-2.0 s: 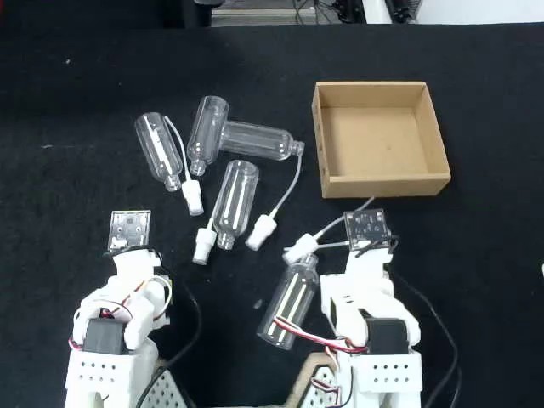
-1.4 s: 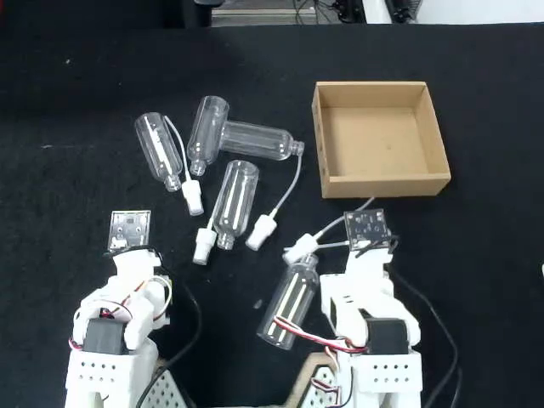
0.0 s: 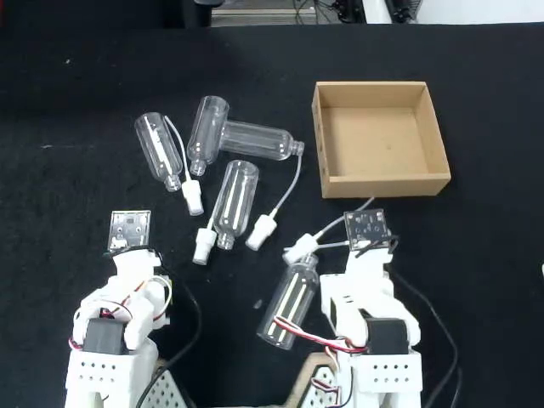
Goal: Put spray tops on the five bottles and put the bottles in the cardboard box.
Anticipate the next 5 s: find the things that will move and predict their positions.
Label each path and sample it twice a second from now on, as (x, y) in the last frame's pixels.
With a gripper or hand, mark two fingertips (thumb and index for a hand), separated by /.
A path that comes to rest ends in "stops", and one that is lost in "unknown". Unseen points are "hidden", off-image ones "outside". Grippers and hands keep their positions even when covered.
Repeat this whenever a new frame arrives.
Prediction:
right gripper: (351, 272)/(361, 271) (343, 252)/(355, 251) (333, 231)/(348, 229) (307, 226)/(344, 218) (282, 268)/(321, 263) (278, 284)/(315, 276) (274, 301)/(309, 288) (272, 311)/(306, 295) (275, 312)/(308, 295) (277, 309)/(309, 293) (276, 295)/(308, 278)

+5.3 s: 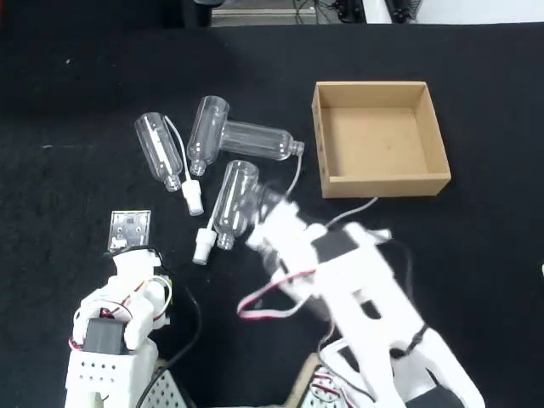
clear plastic bottle: (292, 280) (331, 207) (337, 205) (387, 225) (437, 245) (466, 256) (466, 255) (464, 256) (408, 238) (336, 221) (277, 232)
white spray top with curved tube: (320, 234) (320, 234) (320, 234) (320, 234) (320, 234) (320, 235) (321, 244) (321, 246) (244, 241) (154, 240) (101, 259)
left gripper: (147, 280)/(139, 280) (148, 260)/(137, 259) (152, 213)/(117, 221) (214, 226)/(184, 226) (276, 239)/(251, 230) (311, 254)/(291, 237) (307, 262)/(293, 244) (303, 263)/(293, 246) (227, 260)/(217, 243) (137, 261)/(127, 244) (83, 280)/(72, 263)
right gripper: (275, 286)/(307, 269) (314, 212)/(348, 197) (319, 214)/(355, 200) (369, 230)/(406, 222) (420, 246)/(456, 244) (449, 254)/(485, 256) (449, 253)/(484, 255) (447, 255)/(483, 256) (390, 237)/(426, 235) (318, 223)/(353, 215) (259, 240)/(292, 220)

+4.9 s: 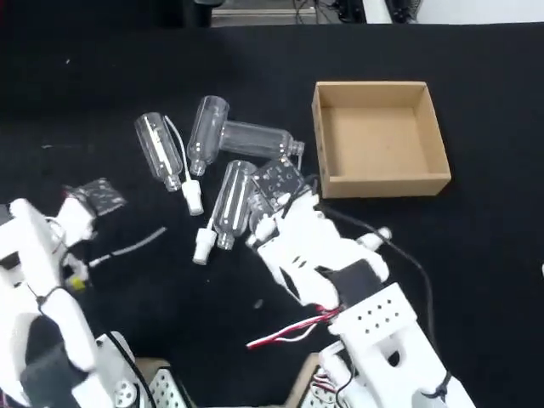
clear plastic bottle: (277, 231) (277, 233) (277, 233) (277, 233) (277, 234) (277, 235) (277, 235) (277, 235) (277, 235) (260, 202) (263, 187)
white spray top with curved tube: (102, 258) (97, 259) (97, 261) (97, 261) (91, 265) (76, 277) (75, 279) (77, 279) (74, 280) (109, 202) (148, 104)
left gripper: (84, 280)/(74, 263) (78, 280)/(66, 266) (84, 254)/(45, 257) (77, 280)/(57, 261) (70, 285)/(61, 265) (66, 259)/(50, 266) (67, 252)/(50, 265) (71, 250)/(51, 263) (67, 251)/(48, 263) (104, 151)/(85, 158) (151, 59)/(125, 65)
right gripper: (259, 240)/(292, 220) (259, 241)/(292, 222) (259, 241)/(292, 222) (259, 241)/(292, 222) (259, 242)/(292, 222) (259, 244)/(292, 224) (259, 244)/(292, 224) (259, 244)/(292, 224) (259, 244)/(292, 224) (241, 211)/(277, 192) (241, 192)/(282, 177)

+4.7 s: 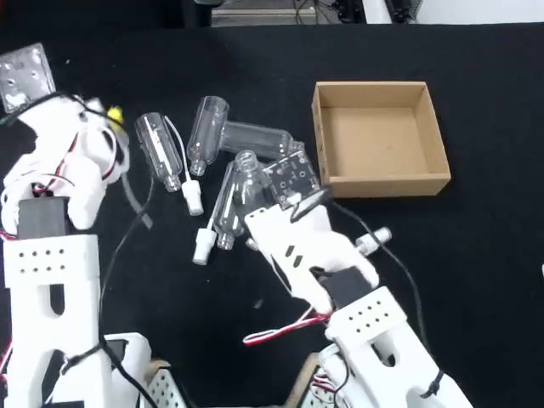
clear plastic bottle: (255, 192) (268, 184) (269, 181) (270, 184) (270, 184) (270, 184) (270, 184) (271, 184) (272, 187) (311, 178) (360, 166)
white spray top with curved tube: (125, 168) (164, 61) (218, 55) (239, 68) (248, 89) (259, 124) (266, 150) (266, 153) (267, 160) (311, 146) (366, 127)
left gripper: (117, 108)/(99, 114) (174, 26)/(142, 33) (230, 9)/(194, 14) (251, 25)/(214, 28) (262, 51)/(226, 52) (267, 65)/(232, 65) (264, 76)/(230, 74) (260, 93)/(227, 89) (263, 113)/(229, 108) (231, 124)/(195, 120) (190, 133)/(153, 132)
right gripper: (235, 200)/(273, 182) (244, 187)/(287, 174) (246, 183)/(289, 171) (247, 184)/(291, 172) (247, 184)/(291, 172) (247, 184)/(291, 172) (247, 184)/(291, 172) (248, 185)/(291, 172) (248, 187)/(291, 174) (287, 173)/(330, 167) (336, 156)/(380, 159)

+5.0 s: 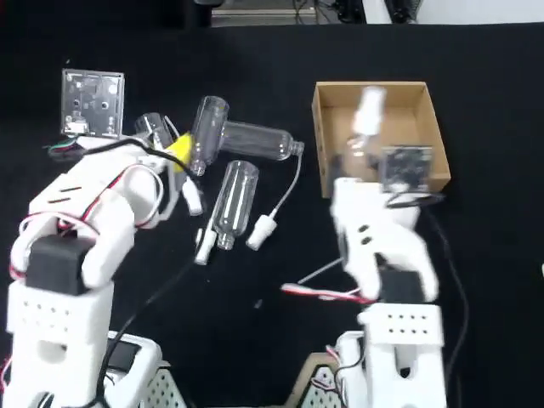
clear plastic bottle: (360, 166) (447, 167) (534, 167) hidden hidden hidden hidden hidden hidden hidden (491, 90)
white spray top with curved tube: (366, 127) hidden hidden hidden hidden hidden hidden hidden hidden hidden (513, 56)
left gripper: (190, 133)/(153, 132) (198, 165)/(167, 162) (207, 196)/(180, 192) stops
right gripper: (336, 156)/(380, 159) (428, 156)/(462, 169) (519, 156)/(542, 178) (529, 169)/(542, 193) (538, 182)/(542, 208) (538, 182)/(542, 208) outside outside outside outside (475, 66)/(513, 85)

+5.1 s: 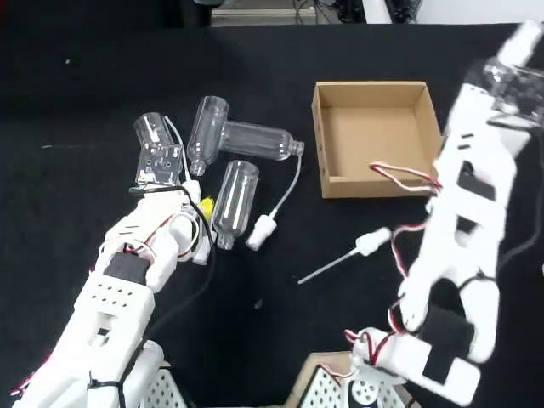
clear plastic bottle: (491, 90) (429, 82) (410, 95) (402, 96) (403, 93) (405, 93) (407, 97) stops
white spray top with curved tube: (513, 56) (444, 48) (424, 62) (416, 63) (416, 60) (417, 61) (420, 67) (422, 72) stops
left gripper: (210, 200)/(183, 196) (210, 200)/(183, 196) (210, 200)/(183, 196) (210, 200)/(183, 196) (210, 202)/(183, 197) (210, 202)/(183, 198) (210, 202)/(183, 198) (210, 202)/(183, 198) (210, 202)/(183, 198) (210, 202)/(183, 198) (174, 194)/(146, 192)
right gripper: (475, 66)/(513, 85) (413, 62)/(450, 75) (397, 74)/(431, 88) (389, 74)/(423, 88) (390, 71)/(424, 85) (389, 70)/(427, 84) (386, 74)/(434, 87) (385, 79)/(441, 90) (395, 90)/(449, 96) (365, 123)/(415, 115) (276, 143)/(323, 112)
human hand: outside (512, 406)/(498, 377) (493, 402)/(485, 359) (478, 394)/(475, 350) (473, 389)/(470, 346) (468, 390)/(464, 348) (463, 399)/(457, 359) (459, 406)/(452, 368) outside outside outside

